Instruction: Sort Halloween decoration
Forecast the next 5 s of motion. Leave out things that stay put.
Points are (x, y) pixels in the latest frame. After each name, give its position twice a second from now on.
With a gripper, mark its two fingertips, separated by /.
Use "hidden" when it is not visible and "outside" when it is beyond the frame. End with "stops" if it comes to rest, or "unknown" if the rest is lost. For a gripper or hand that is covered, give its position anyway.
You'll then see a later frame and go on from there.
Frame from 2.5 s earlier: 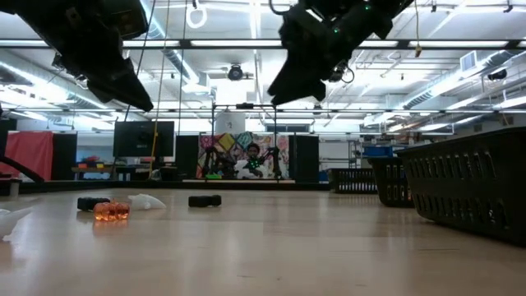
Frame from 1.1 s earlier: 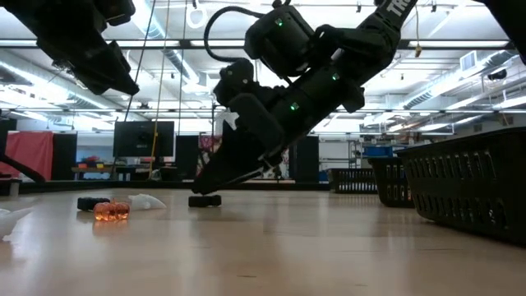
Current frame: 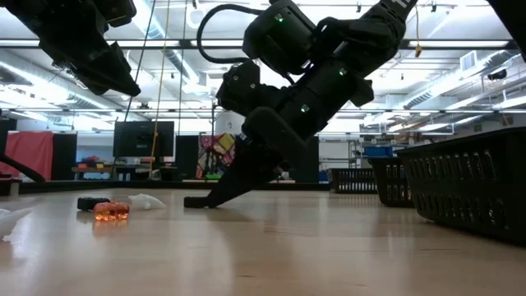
black decoration: (201, 202) (263, 131) (301, 88) hidden hidden hidden hidden hidden hidden hidden hidden
white ghost decoration: (146, 202) (146, 202) (146, 202) (146, 202) (146, 202) (146, 202) (146, 202) (146, 202) (139, 202) (124, 202) (130, 200)
robot's left gripper: (135, 93)/(128, 83) (127, 101)/(118, 92) (144, 99)/(138, 90) (165, 99)/(164, 91) (165, 102)/(164, 94) (129, 109)/(120, 97) (82, 104)/(64, 93) (78, 92)/(61, 79) (71, 99)/(54, 87) (45, 102)/(24, 87) (46, 116)/(28, 106)
robot's right gripper: (209, 202)/(210, 202) (211, 129)/(211, 131) (377, 46)/(371, 54) outside/(521, 98) outside/(516, 112) (378, 45)/(355, 73) (181, 128)/(191, 140) (126, 186)/(143, 186) (136, 210)/(145, 207) (140, 207)/(142, 206) (141, 204)/(143, 204)

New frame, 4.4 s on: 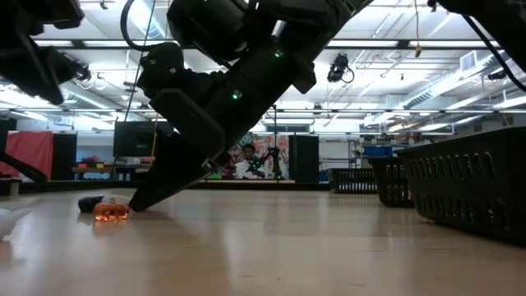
white ghost decoration: (123, 202) (129, 201) (145, 192) (186, 196) (205, 199) (205, 199) hidden hidden (181, 197) stops
robot's left gripper: (58, 102)/(42, 88) (47, 111)/(28, 101) (42, 118)/(23, 107) (79, 116)/(70, 107) (87, 113)/(78, 104) (86, 113)/(78, 104) (80, 116)/(70, 107) (80, 117)/(70, 107) (77, 118)/(67, 108) (77, 117)/(67, 107) (69, 119)/(58, 109)
robot's right gripper: (140, 209)/(143, 208) (139, 205)/(143, 205) (153, 193)/(153, 193) (190, 155)/(190, 155) (193, 171)/(200, 174) (196, 200)/(208, 200) (201, 204)/(205, 203) (199, 201)/(201, 201) (189, 188)/(192, 189) (164, 183)/(175, 182) (160, 184)/(174, 183)

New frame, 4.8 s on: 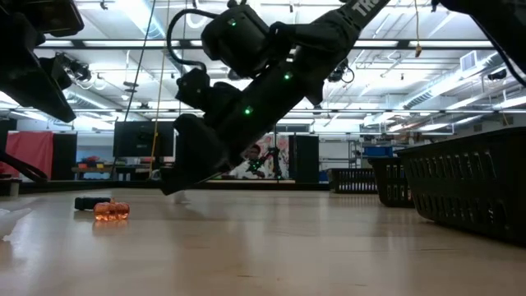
robot's left gripper: (69, 119)/(58, 109) (69, 120)/(57, 109) (53, 125)/(38, 113) (53, 126)/(37, 115) (54, 127)/(38, 116) (59, 125)/(44, 116) (74, 125)/(65, 115) (138, 118)/(141, 109) (147, 122)/(152, 113) (132, 127)/(132, 116) (101, 154)/(87, 149)
robot's right gripper: (164, 188)/(178, 185) (154, 179)/(169, 179) (158, 207)/(173, 207) (163, 209)/(167, 209) (183, 164)/(186, 165) (255, 142)/(256, 142) (324, 155)/(324, 155) (344, 161)/(346, 161) (352, 168)/(355, 169) (324, 127)/(328, 130) (278, 82)/(282, 91)

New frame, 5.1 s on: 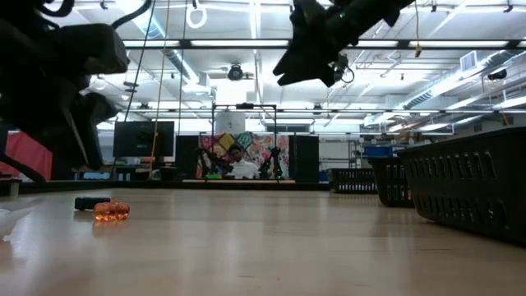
black decoration: (92, 203) (92, 203) (90, 204) (183, 142) (300, 80) (427, 45) hidden hidden hidden hidden hidden
robot's left gripper: (96, 167)/(81, 165) (94, 208)/(77, 210) (91, 218)/(88, 219) (140, 182)/(139, 182) (284, 62)/(284, 62) (487, 62)/(488, 61) (503, 152)/(511, 146) (470, 89)/(492, 61) (342, 70)/(343, 55) (201, 73)/(193, 57) (141, 77)/(130, 60)
robot's right gripper: (273, 74)/(278, 83) (271, 61)/(276, 73) (269, 59)/(274, 70) (282, 37)/(287, 48) (319, 17)/(324, 27) (323, 15)/(329, 24) (323, 14)/(328, 23) (323, 14)/(329, 23) outside/(333, 5) (311, 13)/(316, 24) (236, 38)/(243, 54)

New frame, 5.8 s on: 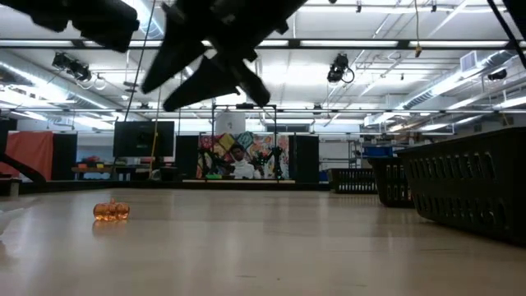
translucent orange pumpkin: (111, 211) (111, 211) (111, 211) (111, 211) (111, 211) (111, 211) (111, 211) (109, 212) (111, 191) (116, 154) hidden
robot's left gripper: (134, 25)/(110, 12) (113, 62)/(87, 50) (115, 47)/(89, 31) (112, 13)/outside (58, 25)/outside (25, 114)/outside (26, 126)/outside (26, 127)/outside (26, 128)/outside (26, 128)/outside (32, 131)/(0, 114)
robot's right gripper: (149, 87)/(169, 103) (150, 98)/(171, 116) (144, 92)/(165, 111) (128, 56)/(144, 81) (96, 16)/(114, 40) (61, 150)/(90, 160) (80, 198)/(107, 197) (87, 210)/(109, 209) (92, 209)/(106, 209) (84, 165)/(98, 168) (226, 118)/(229, 121)

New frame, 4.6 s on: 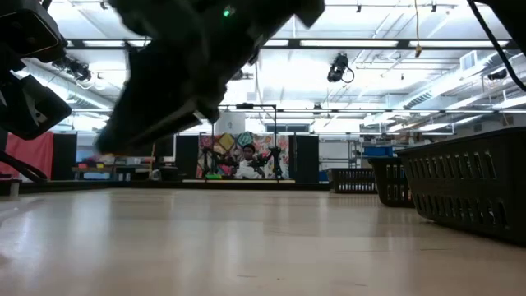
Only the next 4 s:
robot's left gripper: (26, 128)/outside (36, 130)/(6, 114) (80, 116)/(63, 100) (87, 100)/(65, 79) (98, 94)/(70, 71) (97, 110)/(68, 91) (69, 116)/outside (50, 198)/outside (36, 237)/outside
robot's right gripper: (100, 146)/(113, 150) (257, 113)/(260, 116) (403, 133)/(402, 135) (452, 174)/(449, 177) (449, 160)/(448, 168) (364, 103)/(368, 114) (316, 88)/(321, 98) (324, 89)/(329, 97) (324, 88)/(328, 96)

